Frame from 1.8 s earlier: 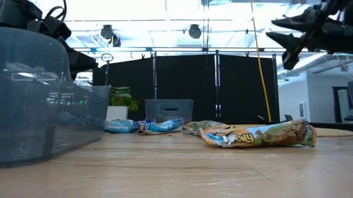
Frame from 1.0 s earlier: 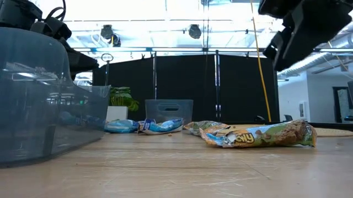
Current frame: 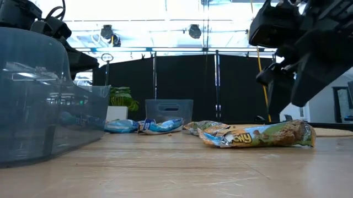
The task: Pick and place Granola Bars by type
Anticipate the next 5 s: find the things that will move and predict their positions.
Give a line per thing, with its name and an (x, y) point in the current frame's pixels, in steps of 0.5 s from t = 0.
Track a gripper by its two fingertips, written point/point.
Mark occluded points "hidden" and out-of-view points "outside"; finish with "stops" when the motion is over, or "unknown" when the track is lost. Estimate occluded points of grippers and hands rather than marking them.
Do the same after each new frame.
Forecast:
orange and green granola bar: (260, 136) (257, 130) (254, 125) (215, 39) (194, 23) (189, 34) (188, 43) stops
robot's left gripper: (100, 66)/(98, 63) (100, 66)/(98, 63) (100, 66)/(98, 63) (102, 54)/(99, 51) (103, 38)/(101, 35) (124, 34)/(124, 25) (164, 22)/(166, 9) (183, 23)/(189, 10) (177, 32)/(186, 22) (177, 31)/(185, 23) (181, 31)/(181, 30)
robot's right gripper: (299, 92)/(276, 105) (308, 124)/(283, 133) (288, 121)/(287, 122) (232, 38)/(232, 38) (205, 34)/(205, 34) (193, 43)/(193, 43) (194, 50)/(194, 50) stops

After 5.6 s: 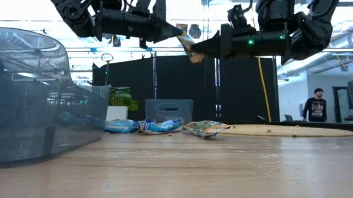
orange and green granola bar: (189, 44) (185, 47) (176, 46) (159, 45) (149, 49) (148, 49) (149, 46) (133, 25) (137, 31) (143, 30) (159, 43)
robot's left gripper: (181, 31)/(181, 31) (181, 33)/(181, 33) (170, 27)/(170, 27) (153, 30)/(153, 29) (143, 37)/(143, 37) (143, 37)/(143, 37) (145, 32)/(145, 32) (134, 15)/(134, 15) (137, 22)/(137, 22) (136, 20)/(136, 20) (156, 34)/(156, 34)
robot's right gripper: (192, 47)/(193, 48) (194, 56)/(199, 59) (224, 38)/(224, 43) (259, 39)/(256, 46) (275, 36)/(270, 44) (281, 40)/(274, 46) (280, 37)/(274, 42) stops

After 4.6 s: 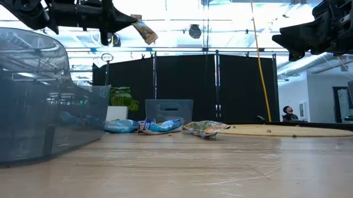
orange and green granola bar: (145, 30) (162, 47) (164, 67) (166, 87) (166, 101) (161, 107) (158, 112) (159, 113) (161, 114) (162, 114) (169, 107)
robot's left gripper: (137, 21)/(137, 21) (161, 39)/(161, 39) (173, 80)/(173, 80) (169, 90)/(169, 90) (168, 97)/(168, 97) (163, 106)/(163, 106) (158, 108)/(159, 108) (160, 107)/(161, 107) (163, 106)/(164, 105) (161, 106)/(166, 105) (163, 107)/(173, 101)

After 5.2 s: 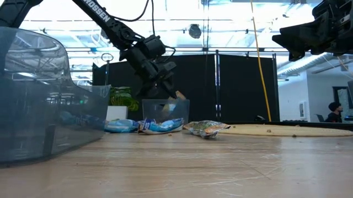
orange and green granola bar: (173, 104) (169, 110) (168, 118) stops
robot's left gripper: (166, 105)/(176, 98) (171, 102)/(180, 92) (185, 87)/(190, 74) (188, 35)/(186, 21) (155, 23)/(146, 7) (126, 36)/(118, 22) (124, 43)/(116, 27) (124, 43)/(116, 28) (121, 57)/(116, 48) (113, 40)/(105, 28) (101, 52)/(92, 39)
robot's right gripper: (280, 38)/(274, 44) (280, 38)/(274, 44) (280, 38)/(274, 44) (280, 39)/(274, 44) (280, 39)/(274, 44) (280, 39)/(274, 44) (280, 36)/(274, 41) (271, 45)/(269, 53) (272, 37)/(269, 46) (259, 22)/(255, 32) (228, 27)/(225, 37)

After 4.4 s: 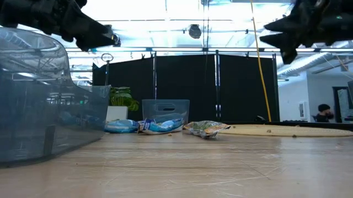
crumpled orange and green granola bar: (206, 129) (206, 129) (206, 129) (206, 129) (205, 129) (202, 129) (198, 118) (192, 100) (187, 83) (220, 58) (243, 54)
robot's left gripper: (115, 42)/(109, 31) (102, 53)/(93, 41) (94, 61)/(84, 50) (87, 61)/(74, 52) (84, 65)/(71, 56) stops
robot's right gripper: (264, 24)/(260, 34) (234, 25)/(231, 34) (229, 71)/(230, 79) (226, 104)/(231, 110) (212, 115)/(217, 120) (214, 123)/(220, 129) (210, 122)/(213, 126) (206, 119)/(206, 119) (201, 78)/(201, 78) (230, 53)/(230, 53) (254, 51)/(254, 51)

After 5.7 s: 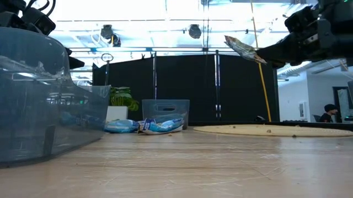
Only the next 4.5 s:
robot's left gripper: (84, 65)/(71, 55) (84, 65)/(71, 55) (87, 51)/(74, 39) (88, 28)/(75, 10) (92, 44)/(85, 28) (119, 42)/(117, 25) (172, 28)/(179, 16) (215, 30)/(222, 13) (234, 38)/(243, 21) (226, 50)/(237, 36)

